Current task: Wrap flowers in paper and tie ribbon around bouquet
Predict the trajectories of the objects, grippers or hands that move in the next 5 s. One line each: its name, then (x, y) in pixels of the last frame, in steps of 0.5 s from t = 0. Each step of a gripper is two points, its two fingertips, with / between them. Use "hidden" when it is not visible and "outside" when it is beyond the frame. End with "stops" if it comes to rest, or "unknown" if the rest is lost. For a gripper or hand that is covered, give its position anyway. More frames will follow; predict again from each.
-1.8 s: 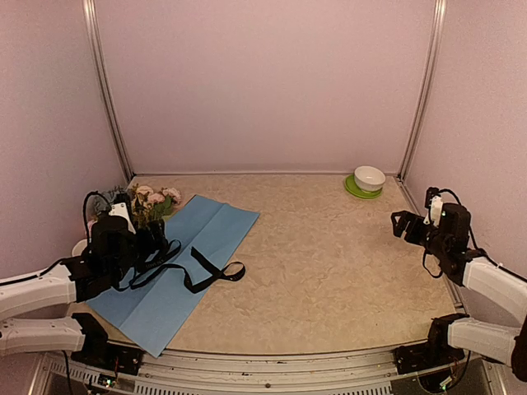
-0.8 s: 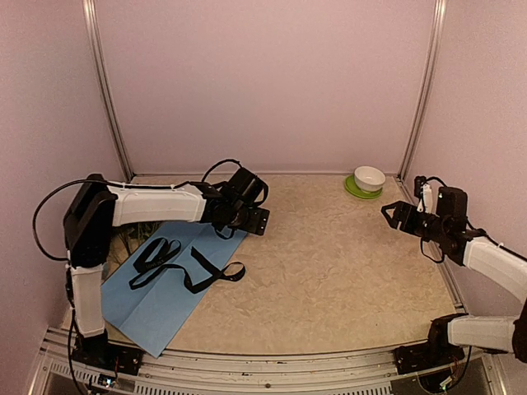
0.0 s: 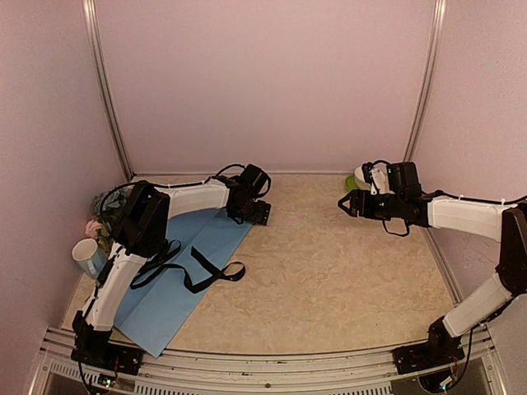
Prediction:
blue wrapping paper: (175, 270) (175, 277) (180, 276) (195, 217) (196, 145) (205, 166) (217, 165) (253, 134) (283, 236) (288, 255) (288, 258)
black ribbon: (184, 267) (187, 273) (192, 276) (197, 267) (188, 271) (188, 269) (189, 265) (190, 260) stops
robot's left gripper: (241, 215)/(264, 220) (248, 218)/(249, 218) (261, 208)/(261, 208) (230, 97)/(230, 97) (198, 59)/(198, 59) (220, 75)/(220, 75) (180, 84)/(216, 78) (104, 104)/(137, 87) (147, 130)/(182, 125) (160, 151)/(194, 149) (175, 183)/(208, 185)
robot's right gripper: (338, 204)/(355, 206) (328, 202)/(346, 204) (295, 208)/(312, 206) (236, 165)/(257, 154) (218, 174)/(237, 153) (212, 136)/(224, 128) (227, 125)/(227, 125) (293, 110)/(293, 110) (306, 183)/(306, 183) (299, 200)/(320, 184) (282, 297)/(287, 269)

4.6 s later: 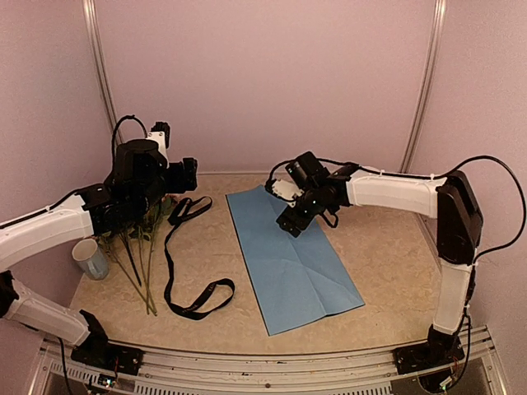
blue wrapping paper: (289, 260) (287, 257) (286, 253) (284, 250) (283, 248) (282, 246) (282, 245) (281, 248) (281, 249) (279, 251) (276, 250)
robot's left gripper: (163, 164)/(196, 163) (175, 186)/(209, 187) (174, 185)/(208, 187) (176, 186)/(209, 189) (179, 190)/(212, 193) (187, 210)/(219, 215) (184, 212)/(216, 216) (177, 207)/(209, 210) (174, 206)/(206, 209) stops
robot's right gripper: (283, 226)/(301, 204) (288, 336)/(286, 302) (328, 327)/(325, 297) (314, 306)/(313, 299) (300, 273)/(300, 273) (245, 296)/(262, 269) (254, 311)/(263, 294) (252, 315)/(264, 292) (244, 320)/(259, 292) (254, 313)/(260, 301) (256, 305)/(256, 305)

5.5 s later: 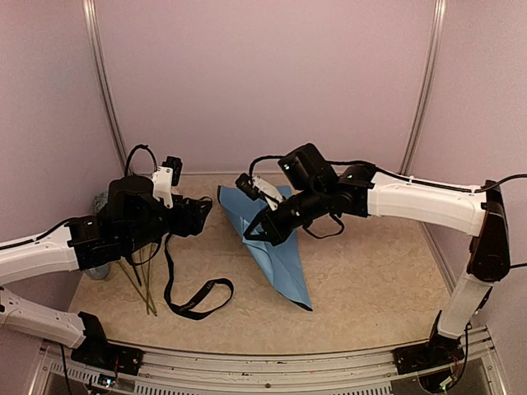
blue wrapping paper: (270, 237) (270, 197) (270, 165) (273, 167) (275, 169) stops
robot's left gripper: (183, 198)/(210, 204) (205, 200)/(224, 208) (216, 217)/(239, 234) (206, 220)/(223, 231) (220, 223)/(236, 236) (231, 226)/(247, 239) (236, 226)/(250, 238) (230, 221)/(251, 237) (232, 223)/(252, 239) (237, 229)/(252, 240) (229, 221)/(241, 229)
robot's right gripper: (245, 236)/(245, 236) (263, 168)/(263, 168) (271, 139)/(271, 139) stops

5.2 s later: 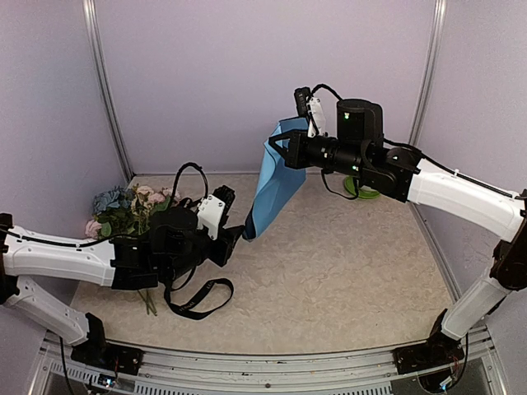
blue wrapping paper: (277, 171) (280, 176) (281, 178) (281, 178) (282, 179) (283, 179) (283, 178) (284, 172) (285, 171) (282, 178) (284, 184)
robot's left gripper: (229, 219)/(243, 228) (240, 224)/(257, 236) (234, 213)/(254, 227) (235, 199)/(252, 211) (227, 223)/(241, 236) (242, 238)/(253, 247) (237, 235)/(248, 243) (239, 231)/(250, 238) (253, 226)/(270, 235) (263, 226)/(280, 237) (256, 220)/(256, 220)
robot's right gripper: (271, 140)/(271, 140) (272, 139)/(272, 139) (272, 139)/(272, 139) (272, 141)/(272, 141) (272, 142)/(272, 142) (273, 145)/(273, 145) (274, 144)/(274, 144) (275, 143)/(275, 143) (274, 145)/(274, 145) (275, 145)/(275, 145) (283, 158)/(296, 157)

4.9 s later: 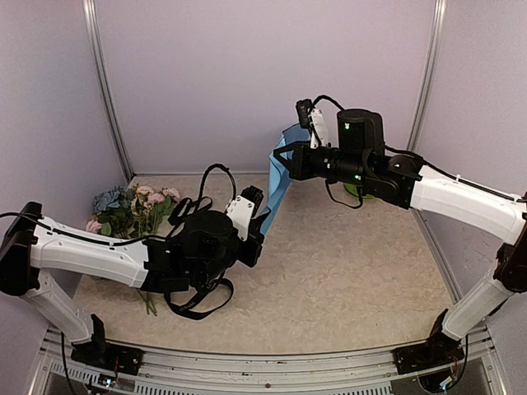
blue wrapping paper: (282, 174) (291, 214) (296, 237) (264, 242) (266, 244) (267, 244) (267, 244) (287, 251) (303, 241) (297, 239) (295, 245)
robot's left gripper: (261, 223)/(261, 223) (257, 232)/(257, 232) (259, 244)/(259, 244) (214, 239)/(215, 239) (223, 236)/(224, 236) (226, 239)/(226, 239) (227, 241)/(227, 241) (246, 256)/(266, 275) (244, 262)/(269, 299) (215, 212)/(241, 230) (256, 224)/(256, 224)
robot's right gripper: (276, 152)/(276, 152) (345, 164)/(368, 167) (340, 208)/(362, 209) (329, 230)/(347, 232) (302, 237)/(318, 250) (309, 227)/(320, 246) (296, 229)/(301, 238) (295, 212)/(295, 212) (292, 166)/(292, 166) (295, 166)/(295, 166) (296, 164)/(299, 166)

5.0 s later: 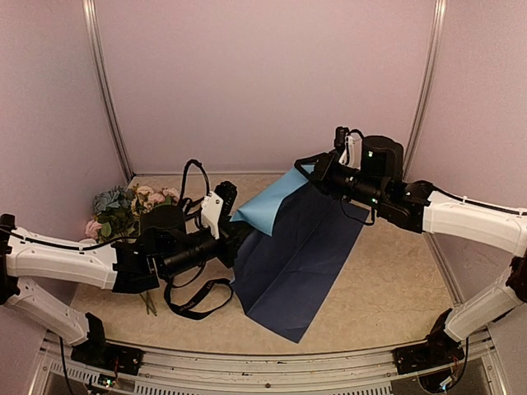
blue wrapping paper: (295, 245) (297, 250) (299, 256) (300, 256) (298, 256) stops
pink rose stem: (156, 227) (156, 227) (156, 227) (156, 227) (156, 227) (156, 227) (155, 221) (153, 174) (202, 132) (250, 138) (296, 140)
robot's left gripper: (255, 222)/(255, 222) (198, 233)/(198, 233) (215, 246)/(215, 246) (216, 246)/(232, 239) (157, 203)/(169, 197) (149, 238)/(163, 234) (153, 239)/(154, 239) (145, 192)/(146, 192) (220, 166)/(221, 167) (267, 179)/(268, 180) (235, 177)/(265, 186)
robot's right gripper: (296, 163)/(300, 167) (314, 181)/(329, 187) (341, 239)/(359, 241) (360, 240)/(380, 240) (360, 223)/(379, 223) (355, 219)/(373, 219) (353, 219)/(371, 218) (351, 218)/(368, 218) (276, 154)/(286, 141) (251, 142)/(254, 136) (294, 130)/(295, 130)

